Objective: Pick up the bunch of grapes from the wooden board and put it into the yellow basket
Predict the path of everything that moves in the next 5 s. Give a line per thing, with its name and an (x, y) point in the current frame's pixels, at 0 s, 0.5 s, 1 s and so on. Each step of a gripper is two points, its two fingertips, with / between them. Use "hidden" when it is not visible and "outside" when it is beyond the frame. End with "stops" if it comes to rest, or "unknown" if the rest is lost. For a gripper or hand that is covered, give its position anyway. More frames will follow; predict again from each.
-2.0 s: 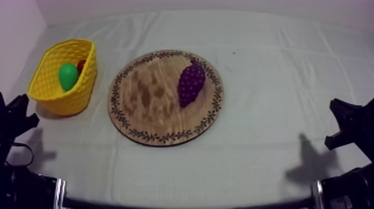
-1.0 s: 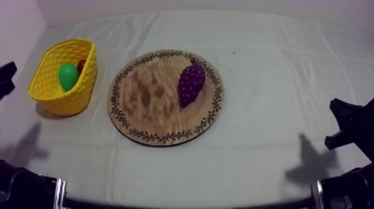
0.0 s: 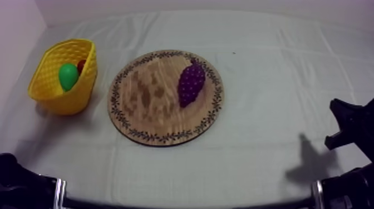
purple bunch of grapes: (192, 83) (192, 83) (192, 83) (192, 83) (192, 83) (192, 83) (192, 83) (192, 83) (191, 83) (189, 82) (183, 77)
robot's left gripper: outside (163, 5)/(163, 5) (181, 27)/(181, 27) (181, 21)/(182, 22) (159, 33)/(199, 36) (159, 50)/(200, 57) (166, 63)/(204, 72) (172, 70)/(207, 81) (176, 73)/(205, 82) (179, 76)/(201, 85) (178, 75)/(199, 84)

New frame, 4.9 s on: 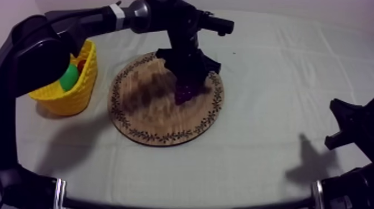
purple bunch of grapes: (189, 81) (158, 58) (82, 20) (62, 41) (56, 52) (66, 74) (63, 86) stops
robot's left gripper: (179, 77)/(200, 86) (151, 52)/(173, 60) (77, 14)/(99, 19) (47, 39)/(67, 41) (50, 47)/(70, 49) (48, 49)/(75, 49) (44, 46)/(71, 47) (44, 36)/(53, 38) (30, 36)/(30, 36) (28, 86)/(28, 86) (29, 94)/(29, 94)

